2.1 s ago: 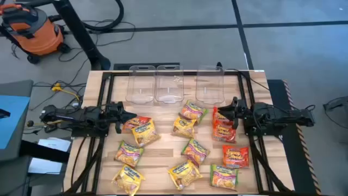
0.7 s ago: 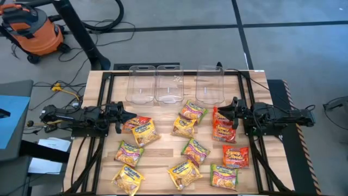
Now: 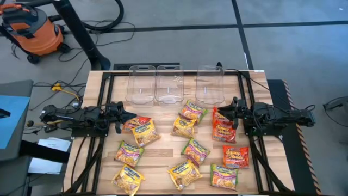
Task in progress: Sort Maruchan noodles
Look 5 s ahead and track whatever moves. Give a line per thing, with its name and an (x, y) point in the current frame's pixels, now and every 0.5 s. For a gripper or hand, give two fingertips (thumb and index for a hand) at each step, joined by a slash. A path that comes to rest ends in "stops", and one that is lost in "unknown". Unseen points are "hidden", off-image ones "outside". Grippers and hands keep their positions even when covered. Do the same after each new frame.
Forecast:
robot's right gripper: (218, 111)/(218, 108) (218, 111)/(218, 108) (218, 111)/(218, 108) (218, 111)/(218, 108) (218, 111)/(218, 108) (218, 111)/(218, 107) (218, 110)/(218, 107) (226, 104)/(226, 97) (240, 91)/(241, 83) (228, 97)/(230, 89) (223, 111)/(226, 104)

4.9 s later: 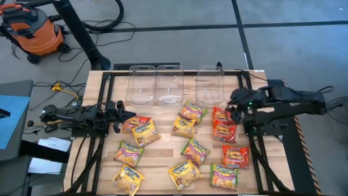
red Saucy Noods packet: (224, 131) (224, 131) (224, 131) (224, 131) (224, 131) (225, 131) (224, 121) (221, 109) (219, 95) (213, 78) (209, 70)
robot's right gripper: (224, 110)/(227, 103) (222, 122)/(225, 116) (226, 127)/(228, 121) (226, 129)/(228, 122) (226, 130)/(228, 123) (227, 127)/(227, 127) (227, 127)/(227, 127) (220, 118)/(220, 118) (215, 91)/(215, 90) (212, 67)/(212, 66) (211, 67)/(211, 67)

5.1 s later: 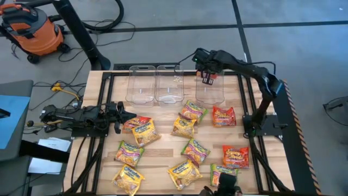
robot's left gripper: (137, 116)/(137, 116) (137, 116)/(137, 116) (137, 116)/(137, 116) (137, 116)/(137, 116) (137, 116)/(137, 116) (137, 116)/(137, 116) (137, 114)/(137, 114) (136, 111)/(136, 114) (132, 104)/(132, 109) (128, 104)/(129, 109) (131, 107)/(131, 112)
robot's right gripper: (210, 69)/(210, 68) (212, 70)/(212, 69) (212, 69)/(212, 68) (213, 72)/(213, 72) (213, 73)/(213, 72) (212, 74)/(213, 71) (214, 77)/(215, 72) (216, 78)/(218, 73) (216, 85)/(220, 80) (210, 99)/(213, 93) (206, 104)/(209, 98)

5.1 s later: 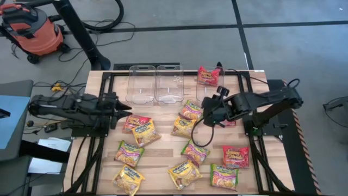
yellow Maruchan noodle packet: (145, 133) (145, 133) (145, 133) (145, 133) (146, 134) (146, 136) (147, 137) (148, 141) (150, 145) (151, 147) (153, 148)
robot's left gripper: (132, 109)/(133, 113) (139, 117)/(140, 121) (142, 120)/(143, 124) (142, 119)/(143, 123) (141, 125)/(143, 130) (142, 129)/(144, 133) (143, 132)/(143, 132) (146, 135)/(146, 135) (147, 139)/(147, 139) (148, 142)/(148, 142) (151, 142)/(151, 142)
robot's right gripper: (205, 105)/(208, 99) (204, 112)/(206, 106) (204, 113)/(206, 107) (204, 113)/(206, 107) (204, 113)/(206, 107) (204, 113)/(206, 107) (204, 113)/(206, 107) (203, 116)/(205, 110) (189, 128)/(189, 122) (179, 136)/(179, 130) (174, 130)/(175, 124)

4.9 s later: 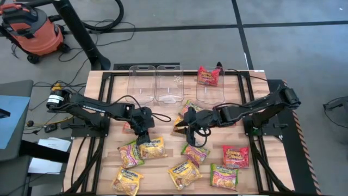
yellow Maruchan noodle packet: (153, 148) (153, 148) (153, 149) (153, 149) (154, 149) (154, 150) (155, 150) (157, 151) (162, 138) (167, 106) (170, 76)
robot's left gripper: (150, 142)/(150, 142) (152, 142)/(152, 142) (152, 142)/(152, 142) (152, 142)/(152, 142) (152, 141)/(152, 141) (154, 141)/(154, 141) (157, 140)/(157, 140) (157, 140)/(157, 140) (157, 132)/(157, 132) (153, 120)/(153, 120) (152, 111)/(152, 111)
robot's right gripper: (175, 132)/(175, 127) (168, 125)/(169, 120) (163, 135)/(164, 130) (159, 141)/(159, 135) (159, 142)/(159, 135) (162, 145)/(162, 138) (161, 147)/(161, 143) (161, 147)/(161, 147) (166, 136)/(166, 136) (170, 109)/(170, 109) (176, 77)/(176, 76)

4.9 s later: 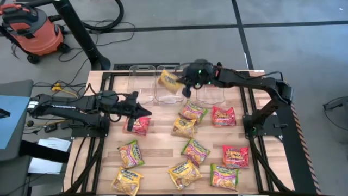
yellow Maruchan noodle packet: (170, 81) (171, 58) (173, 48) (172, 59) (171, 69) (171, 71) (170, 73) (169, 74) stops
human hand: outside (206, 192)/(212, 184) (206, 192)/(212, 184) (201, 191)/(205, 183) (196, 191)/(198, 183) (193, 188)/(195, 180) (188, 186)/(191, 177) (188, 185)/(192, 176) (189, 185)/(193, 174) (189, 184)/(192, 174) outside
robot's left gripper: (152, 113)/(152, 113) (151, 100)/(151, 100) (151, 96)/(151, 96) (151, 97)/(151, 97) (151, 97)/(151, 97) (151, 97)/(151, 97) stops
robot's right gripper: (176, 82)/(176, 82) (179, 57)/(179, 57) (181, 48)/(181, 48) (180, 58)/(180, 58) (176, 70)/(176, 70) (175, 71)/(175, 71) (173, 71)/(173, 71) (174, 73)/(174, 71) (175, 72)/(175, 69) (174, 70)/(175, 67) (177, 86)/(177, 83)

